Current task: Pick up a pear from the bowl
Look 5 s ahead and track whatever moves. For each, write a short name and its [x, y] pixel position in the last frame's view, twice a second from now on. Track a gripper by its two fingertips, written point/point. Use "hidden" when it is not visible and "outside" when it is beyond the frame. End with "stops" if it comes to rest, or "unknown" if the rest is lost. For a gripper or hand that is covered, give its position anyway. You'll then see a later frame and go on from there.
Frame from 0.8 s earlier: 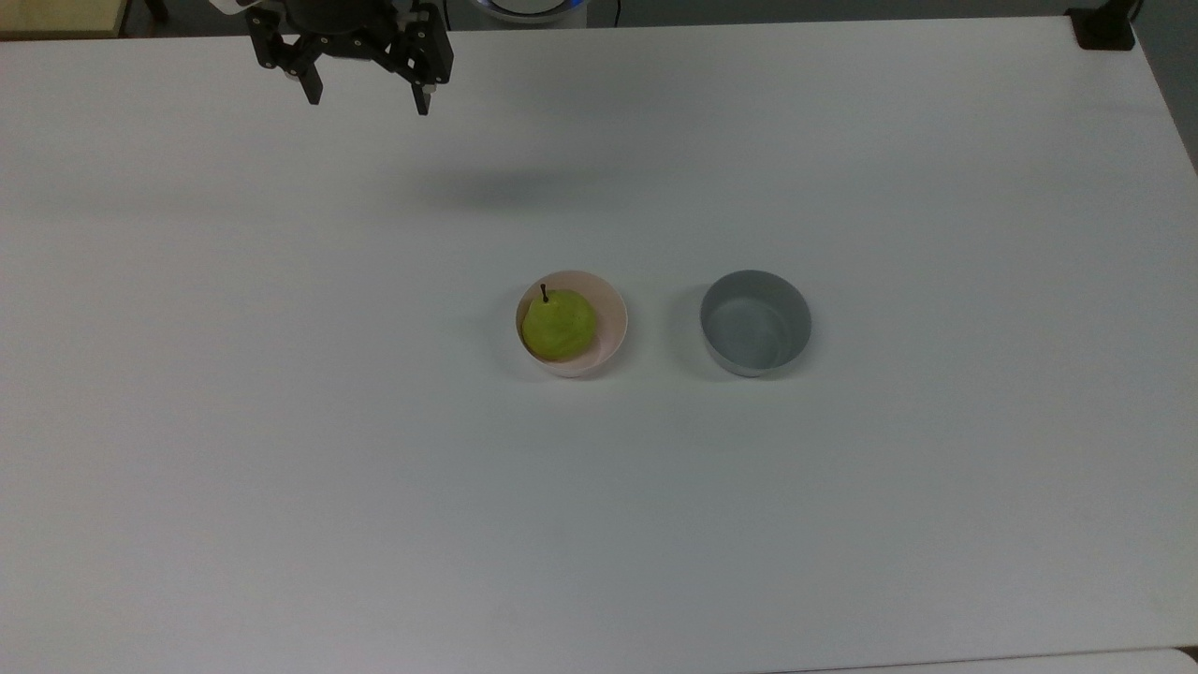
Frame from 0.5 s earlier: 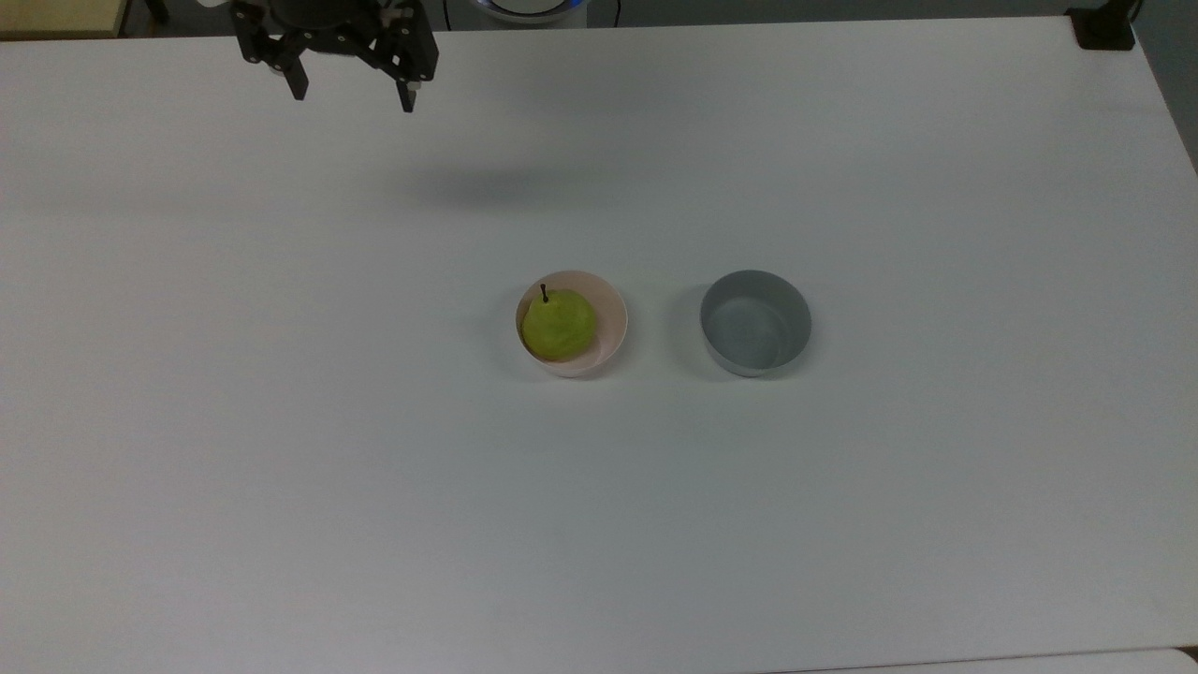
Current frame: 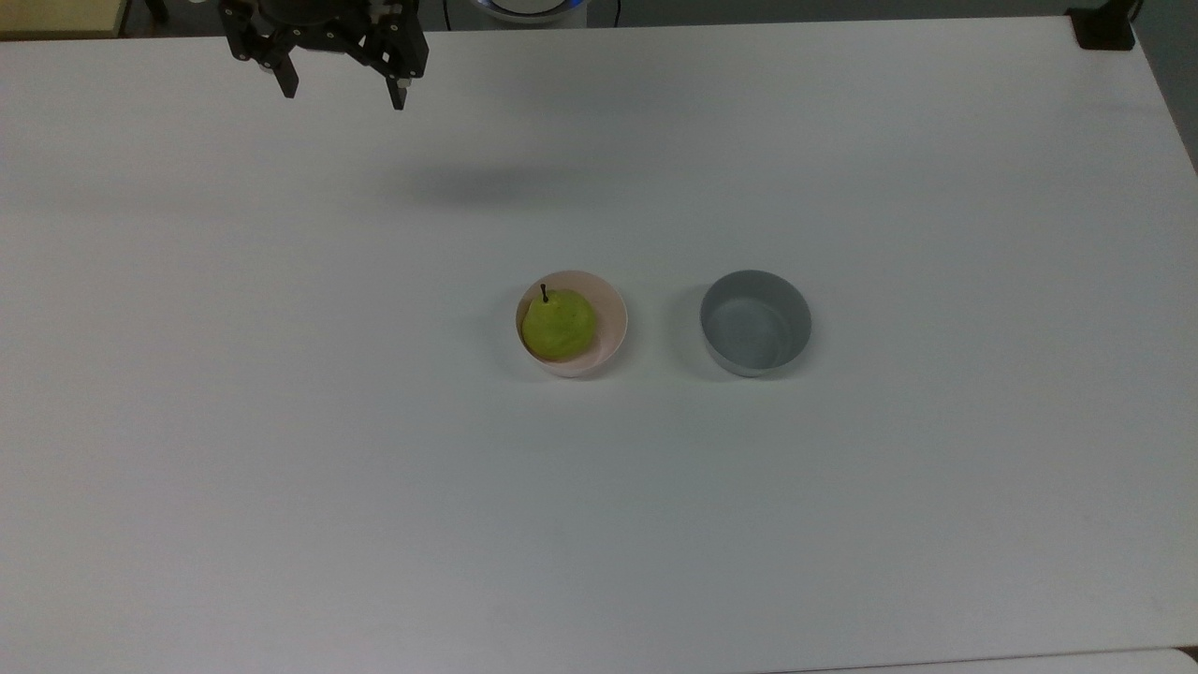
green pear: [560, 324] [560, 324] [560, 324] [560, 324] [560, 324] [560, 324] [560, 324] [558, 322] [521, 278] [420, 238] [376, 261]
gripper: [298, 97]/[396, 105] [316, 104]/[414, 110] [400, 146]/[496, 145] [446, 211]/[537, 208] [498, 298]/[583, 298] [521, 329]/[603, 327] [533, 333]/[597, 331] [533, 333]/[597, 332] [502, 274]/[575, 275] [382, 236]/[456, 240] [330, 246]/[401, 251]

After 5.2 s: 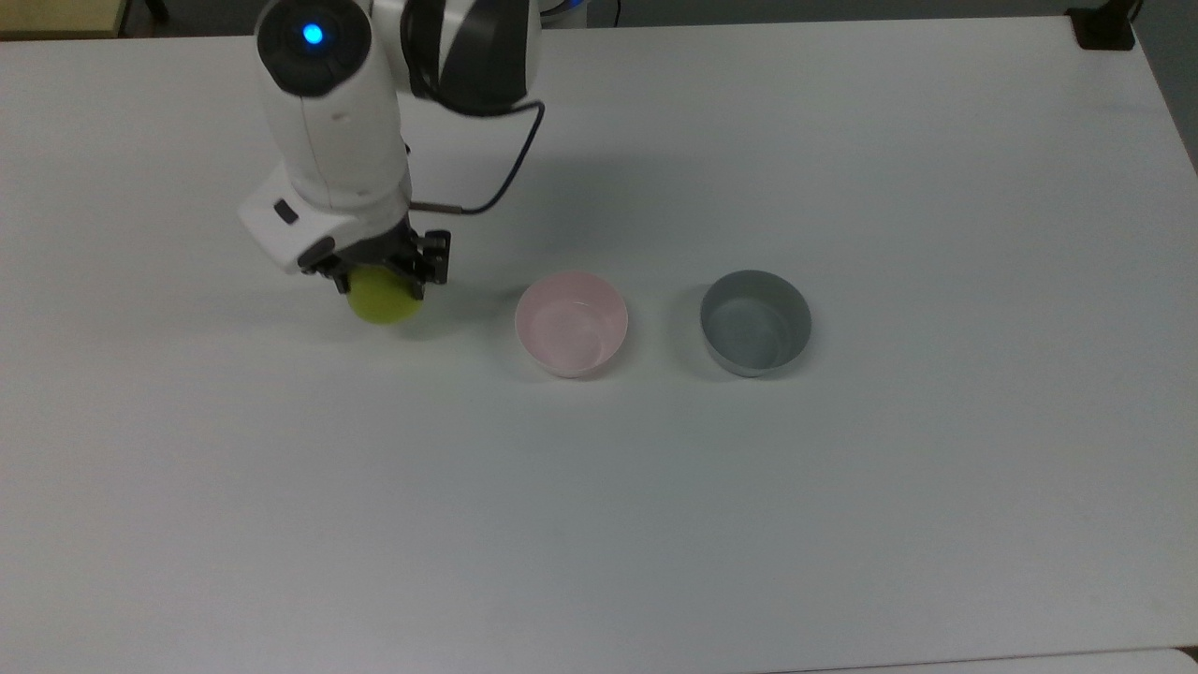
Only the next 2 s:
green pear: [384, 286] [388, 309] stops
gripper: [350, 293]/[417, 298] [353, 324]/[422, 329] [335, 320]/[422, 326] [311, 171]/[411, 179] [348, 103]/[448, 105]

